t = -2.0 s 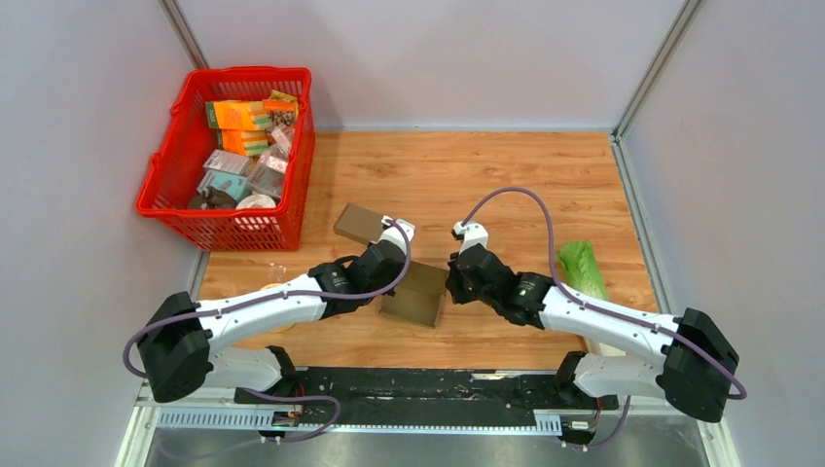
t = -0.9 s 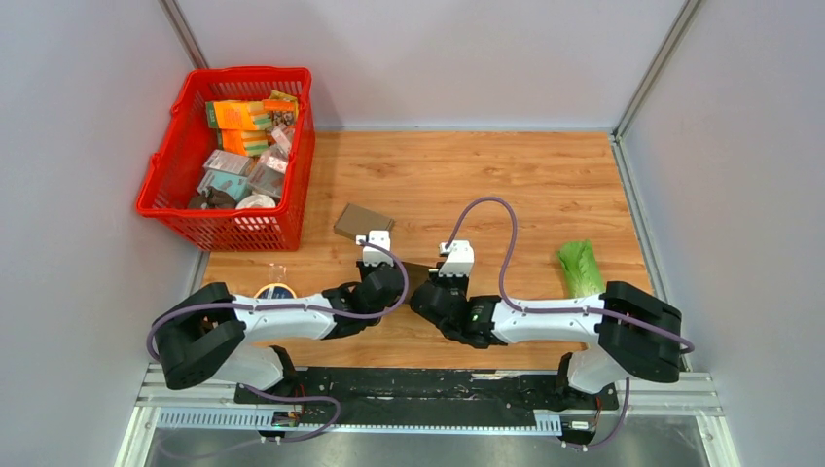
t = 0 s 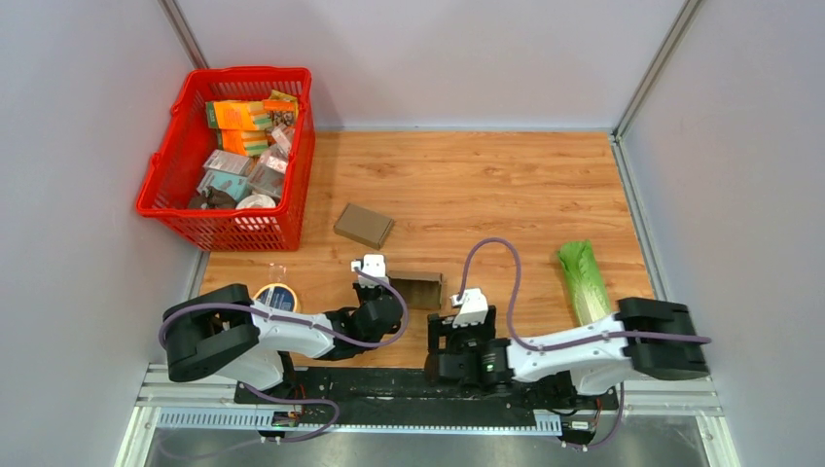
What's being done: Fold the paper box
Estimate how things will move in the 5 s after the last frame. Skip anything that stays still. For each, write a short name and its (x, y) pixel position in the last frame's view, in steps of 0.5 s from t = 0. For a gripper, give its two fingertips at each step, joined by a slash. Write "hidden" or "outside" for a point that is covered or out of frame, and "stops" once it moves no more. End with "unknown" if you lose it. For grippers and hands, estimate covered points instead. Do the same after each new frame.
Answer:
brown paper box: (415, 290) (416, 290) (415, 287) (410, 279) (413, 277) (415, 274) (415, 272) stops
robot's left gripper: (387, 278)/(387, 278) (388, 279)/(388, 279) (388, 284)/(388, 284) (383, 300)/(397, 305) (379, 294)/(382, 294) (408, 285)/(408, 285) (408, 295)/(408, 295) (412, 276)/(417, 277) (389, 280)/(397, 281) (362, 283)/(382, 280) (370, 277)/(390, 271)
robot's right gripper: (435, 321)/(472, 316) (436, 263)/(457, 269) (396, 282)/(406, 288) (396, 292)/(405, 298) (399, 296)/(410, 303) (415, 300)/(427, 303) (421, 267)/(427, 270) (421, 276)/(429, 278) (424, 256)/(440, 257) (428, 262)/(433, 262) (435, 261)/(438, 262)

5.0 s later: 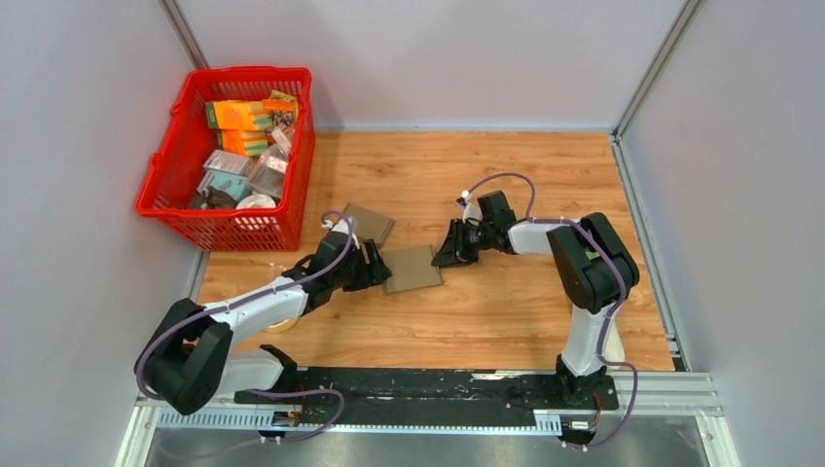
brown paper box: (411, 268) (414, 267) (413, 278) (412, 291) (410, 301) (409, 310) (415, 314) stops
robot's left gripper: (369, 277)/(389, 272) (387, 272)/(403, 264) (400, 270)/(405, 266) (394, 289)/(397, 284) (390, 306)/(393, 300) (378, 306)/(387, 294) (353, 303)/(362, 301) (373, 297)/(381, 298) (384, 281)/(395, 285) (389, 285)/(398, 290) (396, 283)/(401, 286)
robot's right gripper: (435, 261)/(438, 263) (439, 261)/(441, 262) (423, 266)/(451, 261) (409, 327)/(427, 290) (401, 308)/(413, 287) (405, 311)/(410, 299) (414, 321)/(422, 305) (429, 336)/(439, 319) (427, 331)/(435, 319) stops

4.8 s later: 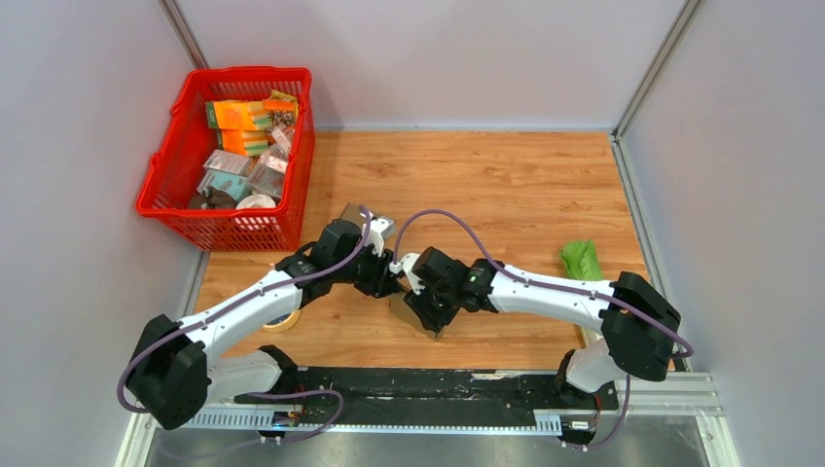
robot's right gripper: (425, 326)/(433, 316) (426, 326)/(433, 317) (420, 330)/(442, 309) (441, 325)/(457, 322) (446, 316)/(454, 315) (445, 317)/(446, 317) (438, 312)/(460, 317) (440, 308)/(449, 310) (443, 309)/(445, 309) (437, 309)/(439, 310) (435, 295)/(453, 304)

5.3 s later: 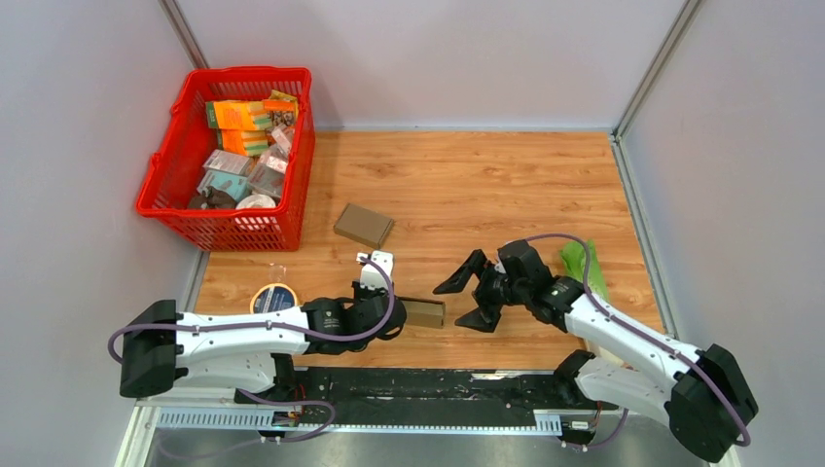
robot's right gripper: (435, 291)/(455, 320) (429, 290)/(439, 316) (427, 295)/(432, 309) (422, 292)/(440, 317) (448, 315)/(460, 312) (445, 303)/(455, 299) (440, 301)/(446, 298) (442, 300)/(443, 299) (445, 298)/(445, 298) (447, 301)/(454, 299) (430, 296)/(459, 309)

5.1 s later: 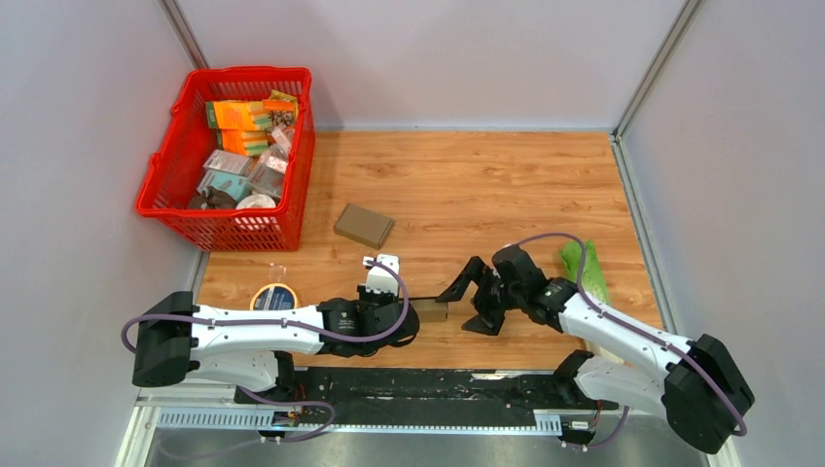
brown paper box: (420, 310) (420, 308) (420, 307) (420, 307) (417, 307) (416, 307) (415, 306) (413, 306) (414, 333) (416, 339) (415, 339)
robot's left gripper: (388, 300)/(388, 300) (388, 301)/(388, 301) (387, 301)/(387, 301) (389, 303)/(389, 303) (379, 305)/(397, 310) (404, 299)/(405, 299) (407, 320)/(407, 320) (396, 272)/(396, 272) (398, 310)/(398, 310) (389, 283)/(398, 285) (387, 335)/(394, 337)
robot's right gripper: (437, 300)/(461, 325) (426, 279)/(437, 312) (427, 291)/(433, 309) (428, 292)/(432, 306) (427, 289)/(438, 309) (423, 289)/(436, 308) (422, 288)/(434, 307) (422, 289)/(433, 306) (422, 291)/(433, 308) (424, 292)/(449, 312) (444, 342)/(452, 340)

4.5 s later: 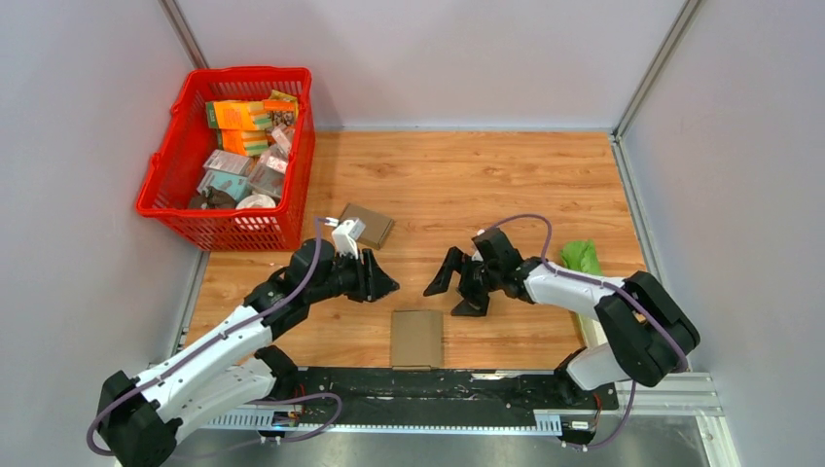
robot's left gripper: (389, 284)/(398, 286) (388, 335)/(394, 337) (383, 339)/(391, 340) (399, 337)/(400, 337) (407, 325)/(407, 325) (389, 325)/(398, 327) (378, 307)/(378, 307) (391, 312)/(391, 312) (394, 311)/(394, 311) (375, 298)/(391, 302) (390, 311)/(413, 319)
robot's right gripper: (425, 292)/(451, 310) (444, 345)/(450, 343) (436, 364)/(437, 363) (433, 372)/(433, 372) (420, 360)/(422, 360) (424, 337)/(440, 337) (445, 302)/(447, 301) (432, 309)/(433, 309) (428, 310)/(429, 310) (447, 311)/(463, 311) (437, 316)/(463, 315)

